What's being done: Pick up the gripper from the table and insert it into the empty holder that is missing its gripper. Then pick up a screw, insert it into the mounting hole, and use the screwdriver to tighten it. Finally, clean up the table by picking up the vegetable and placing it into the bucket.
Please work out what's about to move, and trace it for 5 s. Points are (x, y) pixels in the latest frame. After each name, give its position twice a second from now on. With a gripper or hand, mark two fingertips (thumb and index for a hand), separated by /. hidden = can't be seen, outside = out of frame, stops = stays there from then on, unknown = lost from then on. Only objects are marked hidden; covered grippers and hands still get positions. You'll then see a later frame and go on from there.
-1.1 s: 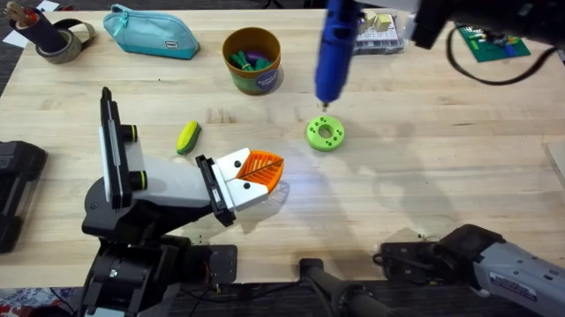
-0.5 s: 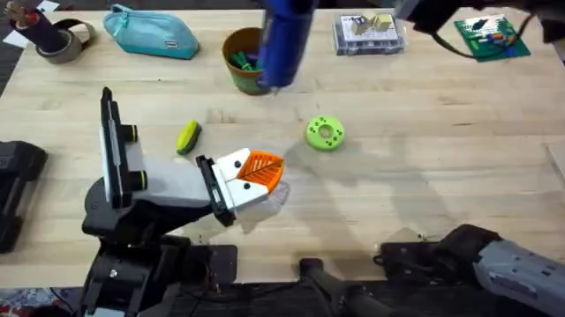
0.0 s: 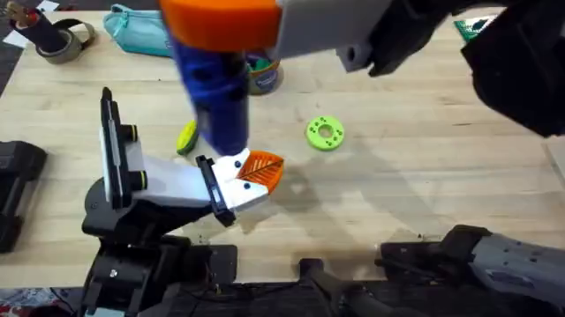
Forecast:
blue electric screwdriver: (212, 58) (180, 19) (186, 39) (192, 59) (198, 74) (201, 81) (201, 82) (201, 85) (199, 86) (198, 89) (197, 91)
right gripper: (166, 11)/(181, 0) outside outside (156, 60)/(164, 0) (162, 68)/(169, 6) (168, 77)/(175, 12) (168, 77)/(175, 12) (169, 85)/(173, 19) (165, 89)/(171, 23) (165, 92)/(167, 28) (165, 93)/(165, 32)

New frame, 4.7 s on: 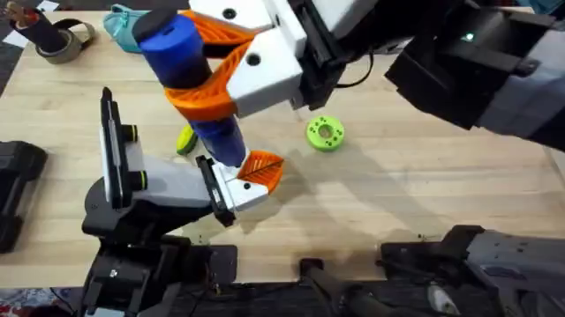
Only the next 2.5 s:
blue electric screwdriver: (197, 91) (197, 91) (202, 91) (231, 88) (276, 74) (319, 89)
left gripper: (282, 158)/(283, 161) (282, 158)/(283, 161) (282, 157)/(283, 161) (279, 152)/(282, 159) (263, 134)/(278, 158) (241, 116)/(271, 161)
right gripper: (165, 93)/(165, 32) (165, 93)/(165, 32) (171, 92)/(172, 32) (203, 87)/(206, 32) (255, 79)/(258, 28) (316, 76)/(328, 35)
human hand: outside outside outside (287, 130)/(216, 97) (299, 117)/(251, 81) (313, 118)/(293, 74)

